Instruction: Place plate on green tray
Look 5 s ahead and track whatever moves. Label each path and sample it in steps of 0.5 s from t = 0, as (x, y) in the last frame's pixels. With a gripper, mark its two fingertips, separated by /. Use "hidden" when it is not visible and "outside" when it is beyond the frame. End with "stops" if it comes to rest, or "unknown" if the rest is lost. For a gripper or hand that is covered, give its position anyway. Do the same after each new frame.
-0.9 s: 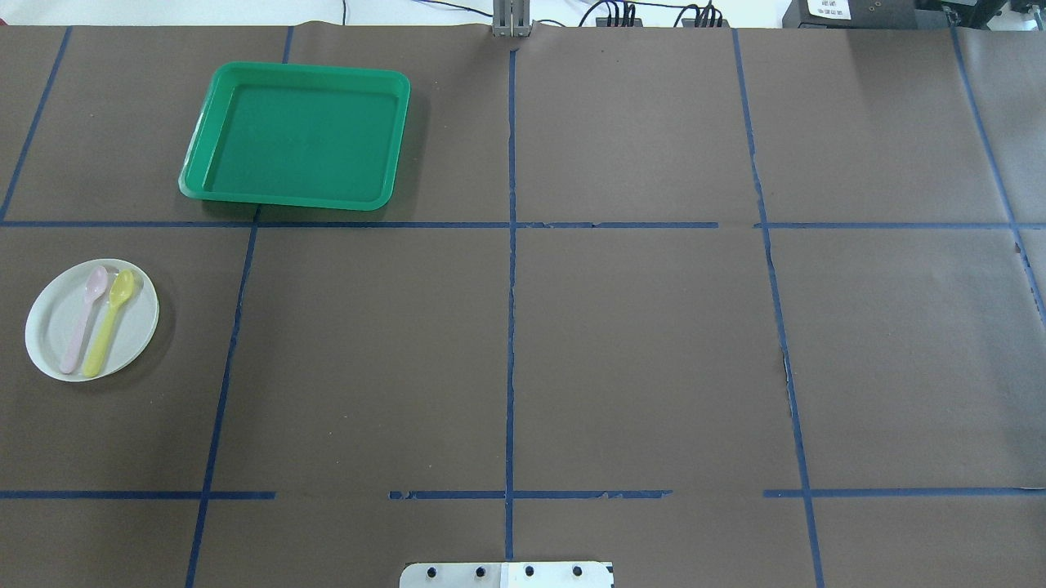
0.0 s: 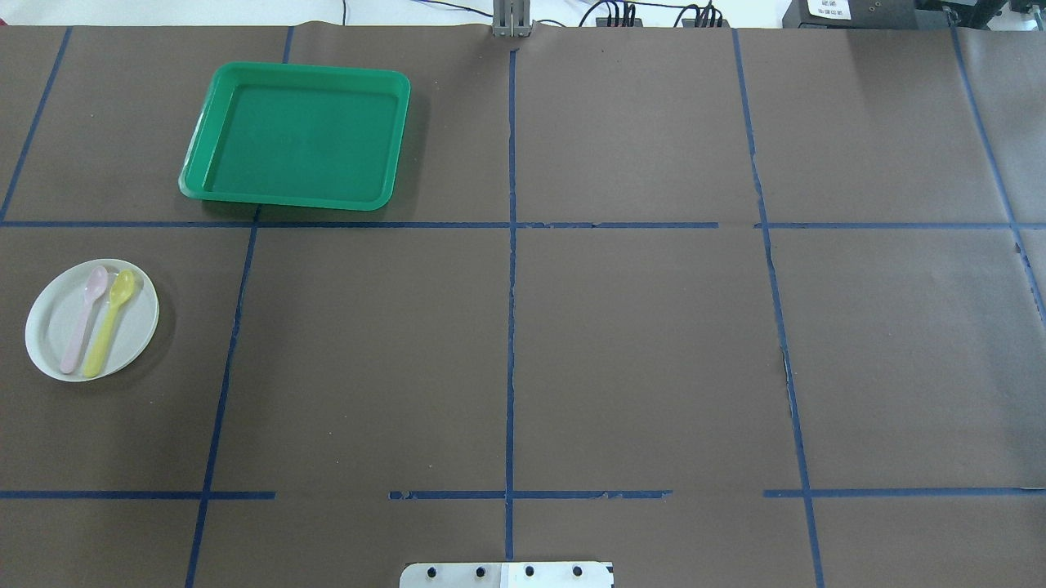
white plate: (92, 320) (92, 320) (92, 320) (92, 320) (98, 338) (135, 323) (218, 226) (280, 151) (300, 126) (308, 126) (309, 127)
pink plastic spoon: (85, 315) (85, 315) (85, 315) (85, 315) (105, 334) (151, 319) (228, 221) (285, 147) (301, 123) stops
yellow plastic spoon: (110, 320) (110, 320) (110, 320) (110, 320) (114, 346) (150, 337) (239, 232) (303, 151) (319, 125) stops
black robot gripper: outside outside outside (52, 325)/(46, 330) (55, 336)/(49, 340) (87, 316)/(80, 319) (166, 233)/(159, 236) (227, 165)/(221, 169) (250, 140)/(244, 144) (272, 135)/(253, 149) (244, 122)/(199, 149)

